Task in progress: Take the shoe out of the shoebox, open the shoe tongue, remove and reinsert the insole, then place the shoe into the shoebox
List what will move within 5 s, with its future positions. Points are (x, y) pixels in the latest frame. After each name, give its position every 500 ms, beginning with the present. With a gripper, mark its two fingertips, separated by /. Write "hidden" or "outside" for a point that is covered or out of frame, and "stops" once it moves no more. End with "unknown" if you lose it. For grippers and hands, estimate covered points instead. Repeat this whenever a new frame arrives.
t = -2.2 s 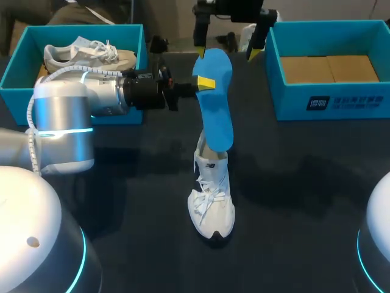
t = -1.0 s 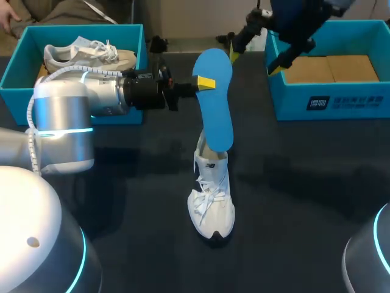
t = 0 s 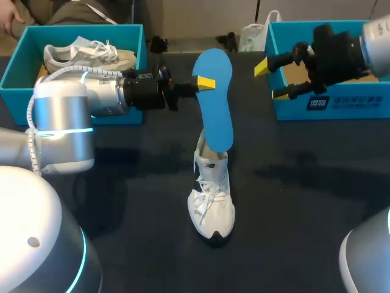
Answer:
blue and black insole: (214, 98) (214, 98) (215, 97) (211, 85) (204, 66) (201, 73) (199, 75) (200, 81) (199, 83) (198, 85) (200, 87)
robot's left gripper: (215, 86)/(215, 85) (215, 86)/(215, 85) (215, 87)/(215, 85) (212, 82)/(211, 81) (206, 72)/(206, 73) (203, 83)/(203, 84) (199, 79)/(199, 81) (200, 81)/(200, 83) (201, 84)/(201, 86) (199, 90)/(199, 91) (201, 85)/(201, 86)
robot's right gripper: (256, 75)/(272, 94) (263, 79)/(267, 101) (261, 78)/(264, 100) (261, 78)/(264, 99) (261, 77)/(264, 99) (261, 77)/(264, 99) (261, 77)/(264, 99) (261, 77)/(264, 99) (261, 77)/(264, 99) (261, 77)/(264, 99) (250, 81)/(252, 102)

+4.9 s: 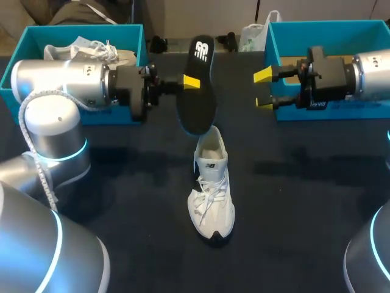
blue and black insole: (197, 87) (211, 86) (223, 86) (226, 86) (230, 84) (234, 80) (234, 73) (231, 65) (231, 63) (228, 65) (222, 68)
robot's left gripper: (200, 86)/(199, 87) (213, 84)/(213, 85) (224, 84)/(224, 86) (228, 83)/(228, 84) (229, 82)/(229, 85) (215, 70)/(213, 95) (192, 71)/(188, 106) (186, 83)/(182, 118) (188, 82)/(184, 116) (188, 82)/(184, 116) (185, 97)/(181, 130)
robot's right gripper: (254, 81)/(256, 102) (232, 83)/(236, 102) (225, 88)/(228, 101) (224, 94)/(225, 97) (224, 95)/(224, 96) (231, 91)/(231, 91) (232, 87)/(232, 87) (227, 84)/(227, 83) (227, 83)/(227, 82) (227, 83)/(227, 83) (218, 90)/(218, 89)

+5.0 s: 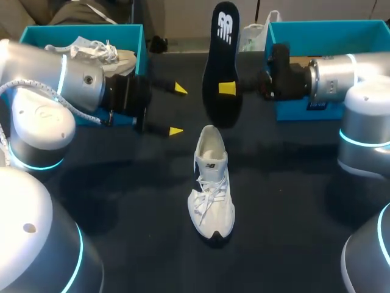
blue and black insole: (222, 68) (214, 84) (214, 85) (213, 93) (212, 101) (212, 112) (211, 123) (210, 132) (209, 138) (210, 142) (211, 146)
robot's left gripper: (185, 97)/(181, 130) (181, 116)/(177, 146) (186, 130)/(184, 160) (191, 134)/(191, 163) (193, 138)/(193, 166) (193, 139)/(192, 167) stops
robot's right gripper: (218, 90)/(218, 89) (210, 105)/(210, 104) (211, 104)/(211, 104) (211, 108)/(210, 108) (208, 116)/(208, 115) (207, 127)/(207, 127) (208, 136)/(208, 135) (207, 144)/(207, 144) (206, 153)/(206, 152) (208, 144)/(208, 141) (209, 143)/(209, 143)

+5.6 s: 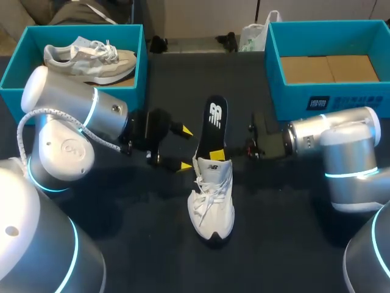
blue and black insole: (212, 150) (212, 149) (213, 152) (213, 155) (213, 157) (212, 159) (212, 162) (211, 171) (211, 171) (211, 174) (212, 177)
robot's right gripper: (211, 157)/(211, 157) (211, 153)/(211, 152) (213, 148)/(213, 147) (213, 159)/(213, 158) (212, 155)/(213, 153) (214, 144)/(214, 142) (211, 150)/(211, 150) (210, 160)/(210, 160) (213, 151)/(213, 150) (213, 154)/(213, 154) (214, 160)/(214, 160)

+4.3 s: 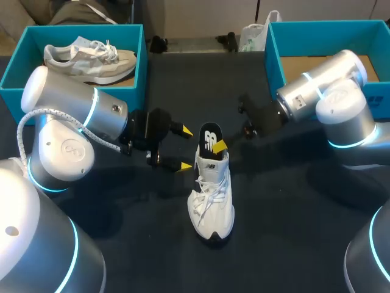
blue and black insole: (211, 172) (212, 176) (212, 177) (212, 176) (211, 178) (211, 182) stops
robot's right gripper: (213, 151)/(214, 151) (214, 159)/(214, 159) (214, 156)/(215, 156) (214, 152)/(214, 152) (215, 158)/(215, 159) (215, 162)/(215, 163) (212, 156)/(214, 157) (212, 147)/(215, 147) (211, 131)/(215, 131) (225, 115)/(229, 114) (236, 109)/(236, 108)

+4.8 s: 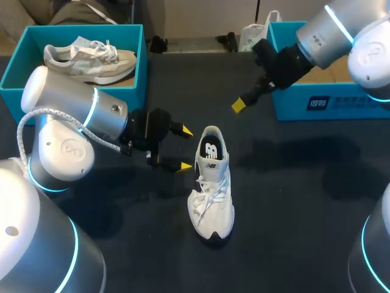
robot's left gripper: (190, 139)/(189, 166) (190, 139)/(189, 166) (180, 126)/(176, 155) (159, 114)/(152, 144) (137, 99)/(134, 130) (130, 90)/(129, 121) stops
robot's right gripper: (235, 111)/(237, 110) (235, 108)/(235, 108) (233, 109)/(233, 109) (225, 116)/(225, 116) (217, 134)/(217, 134) (211, 150)/(211, 150) (211, 161)/(211, 161) (210, 167)/(210, 167) (212, 164)/(212, 164) (215, 161)/(215, 161) (211, 165)/(211, 165)

